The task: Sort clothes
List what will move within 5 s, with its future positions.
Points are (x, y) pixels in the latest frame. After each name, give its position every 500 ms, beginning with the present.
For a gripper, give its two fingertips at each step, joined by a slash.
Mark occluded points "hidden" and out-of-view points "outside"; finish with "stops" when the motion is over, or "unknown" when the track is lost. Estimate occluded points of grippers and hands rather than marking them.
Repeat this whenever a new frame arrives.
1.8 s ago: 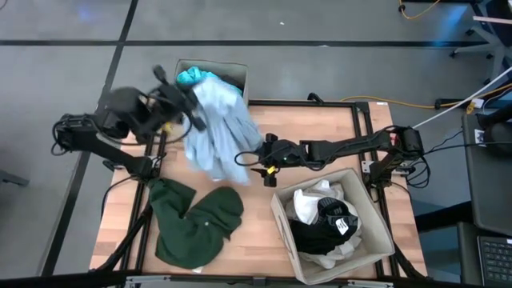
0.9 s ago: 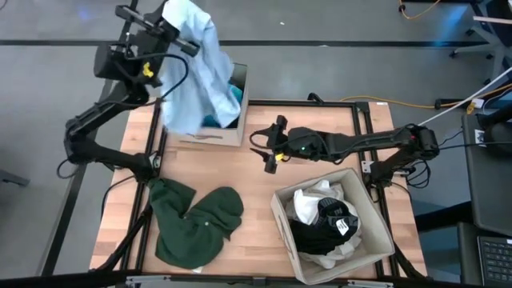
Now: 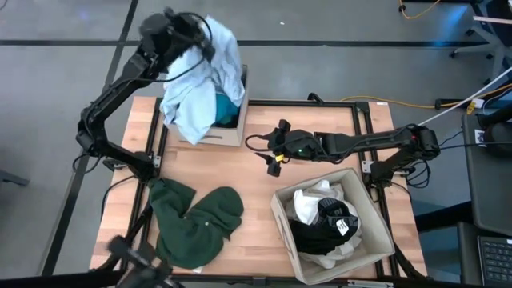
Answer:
light blue shirt: (203, 82) (202, 94) (205, 95) stops
robot's left gripper: (208, 17)/(209, 17) (208, 89)/(208, 89) (212, 114)/(212, 114) (209, 99)/(215, 104) (207, 86)/(214, 93) (218, 152)/(220, 162) (207, 206)/(207, 217) (203, 231)/(205, 241) (201, 227)/(203, 237) (203, 233)/(205, 243) (204, 234)/(204, 235)
robot's right gripper: (256, 152)/(260, 137) (257, 154)/(261, 139) (257, 154)/(261, 140) (257, 155)/(261, 140) (258, 155)/(262, 141) (260, 156)/(264, 142) (261, 157)/(265, 143) (261, 158)/(265, 144) (259, 162)/(263, 148) stops

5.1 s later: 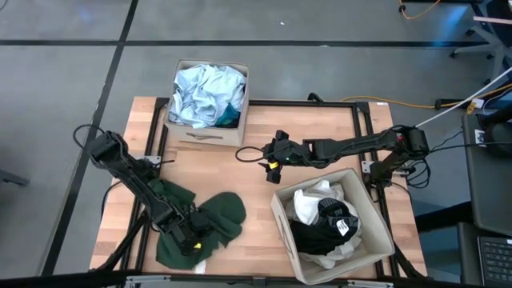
dark green garment: (195, 225) (204, 205) (205, 161) (196, 96) (196, 74) (205, 84) (211, 93) (211, 96) stops
robot's left gripper: (204, 233)/(204, 234) (202, 203)/(202, 204) (197, 151)/(197, 151) (183, 73)/(183, 73) (188, 34)/(188, 34) (209, 78)/(210, 78) (220, 105)/(220, 105) (219, 104)/(223, 107) (210, 85)/(216, 90) (215, 123)/(215, 130) (213, 157)/(212, 160)
robot's right gripper: (259, 162)/(263, 148) (258, 163)/(262, 149) (259, 163)/(261, 149) (252, 159)/(254, 144) (254, 148)/(259, 134) (254, 147)/(259, 133) (254, 150)/(258, 136) (255, 150)/(258, 136) (256, 147)/(260, 133) (274, 139)/(278, 123) (310, 139)/(312, 130)

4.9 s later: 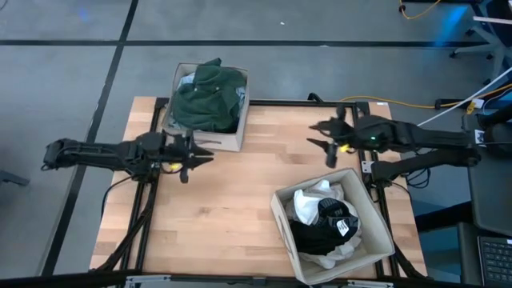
grey fabric basket: (331, 226) (331, 226) (331, 226) (332, 228) (337, 232) (339, 234) stops
robot's left gripper: (214, 154)/(214, 158) (209, 161)/(209, 161) (209, 161)/(209, 161) (209, 161)/(209, 161) (209, 160)/(209, 160) (209, 159)/(209, 160) (209, 157)/(209, 157) (207, 161)/(207, 161) (203, 156)/(203, 156) stops
robot's right gripper: (305, 138)/(308, 127) (321, 138)/(322, 137) (319, 136)/(320, 135) (316, 144)/(316, 143) (316, 156)/(316, 155) (322, 160)/(322, 160) (321, 158)/(321, 157) stops

